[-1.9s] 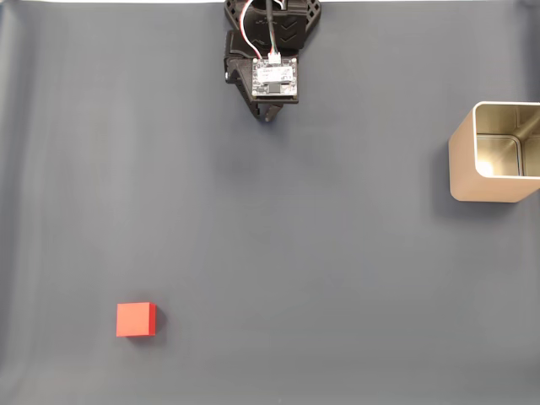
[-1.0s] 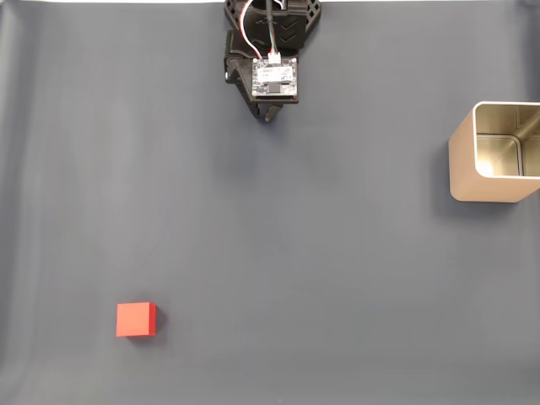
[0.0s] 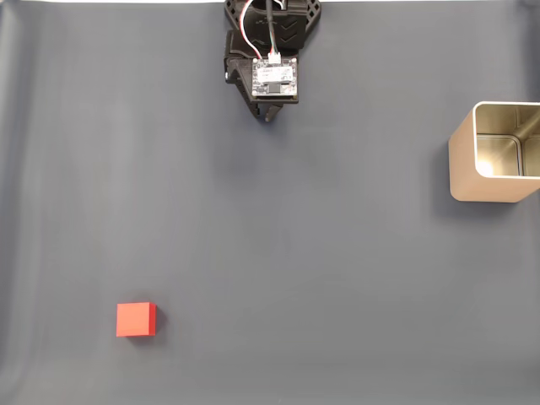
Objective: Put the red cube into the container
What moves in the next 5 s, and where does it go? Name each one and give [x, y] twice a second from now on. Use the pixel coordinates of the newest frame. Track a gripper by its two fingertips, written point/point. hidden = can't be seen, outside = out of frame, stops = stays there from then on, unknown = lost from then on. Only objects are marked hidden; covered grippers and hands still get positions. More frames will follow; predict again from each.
gripper: [261, 102]/[261, 102] [261, 102]/[261, 102] [261, 102]/[261, 102] [261, 102]/[261, 102] [243, 144]/[243, 144] [200, 166]/[200, 166] [128, 218]/[151, 226] [97, 273]/[163, 292] [95, 306]/[171, 328] [111, 322]/[186, 342] [110, 327]/[171, 344]

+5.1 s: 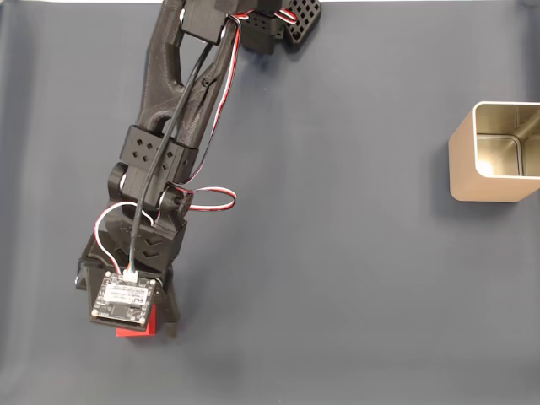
red cube: [136, 320] [134, 318] hidden [405, 224] [482, 162] [516, 126] [513, 129] [505, 142] [497, 155] stops
gripper: [109, 329]/[160, 343] [113, 330]/[134, 336] [162, 311]/[183, 315] [352, 264]/[375, 258] [475, 181]/[495, 168] [521, 136]/[538, 120] [529, 136]/outside outside outside outside [535, 151]/outside

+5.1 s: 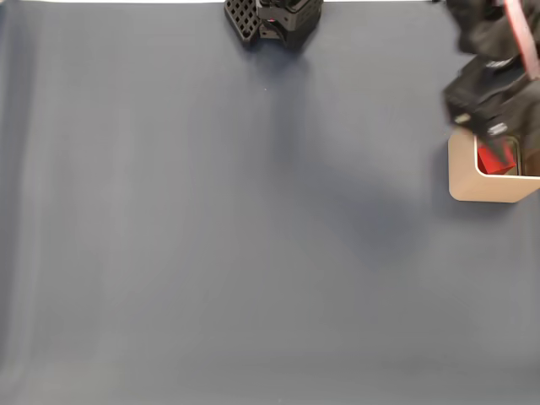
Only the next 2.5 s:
gripper: [512, 165]/[524, 157] [291, 207]/[291, 207] [253, 164]/[253, 164] [261, 134]/[261, 134] [260, 103]/[261, 104] [260, 103]/[262, 103]

